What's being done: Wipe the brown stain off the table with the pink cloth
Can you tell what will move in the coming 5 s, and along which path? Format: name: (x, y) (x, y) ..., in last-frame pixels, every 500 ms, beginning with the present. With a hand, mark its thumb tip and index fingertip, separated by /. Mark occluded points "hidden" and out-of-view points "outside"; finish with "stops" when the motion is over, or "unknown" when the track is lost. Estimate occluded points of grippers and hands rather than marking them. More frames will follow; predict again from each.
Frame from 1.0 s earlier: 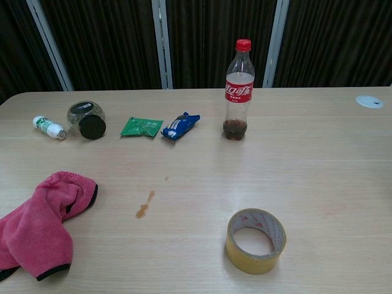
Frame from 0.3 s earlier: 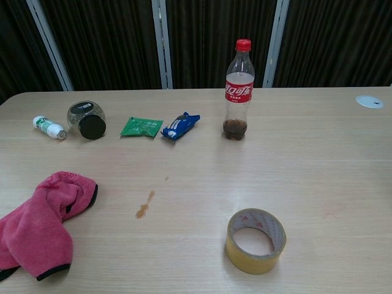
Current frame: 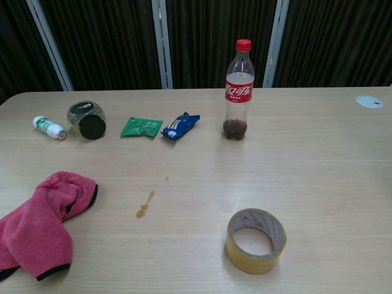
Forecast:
pink cloth with black trim: (43, 225) (43, 225) (43, 225) (44, 224) (59, 211) (106, 184) (143, 199) (131, 202) (81, 188) (105, 194) (166, 205)
five-fingered robot hand: outside outside (0, 221)/(50, 162) (18, 229)/(69, 177) (53, 196)/(69, 177) (96, 170)/(107, 150) (132, 186)/(143, 166) (119, 194)/(130, 173) (70, 178)/(80, 158) (99, 185)/(108, 166) (160, 195)/(170, 177)

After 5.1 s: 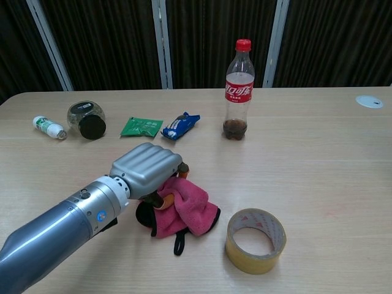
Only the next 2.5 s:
pink cloth with black trim: (178, 207) (151, 179) (71, 140) (36, 146) (47, 168) (47, 168)
five-fingered robot hand: (173, 197)/(182, 179) (140, 168)/(148, 150) (60, 128)/(66, 109) (18, 132)/(27, 113) (5, 153)/(26, 104) outside

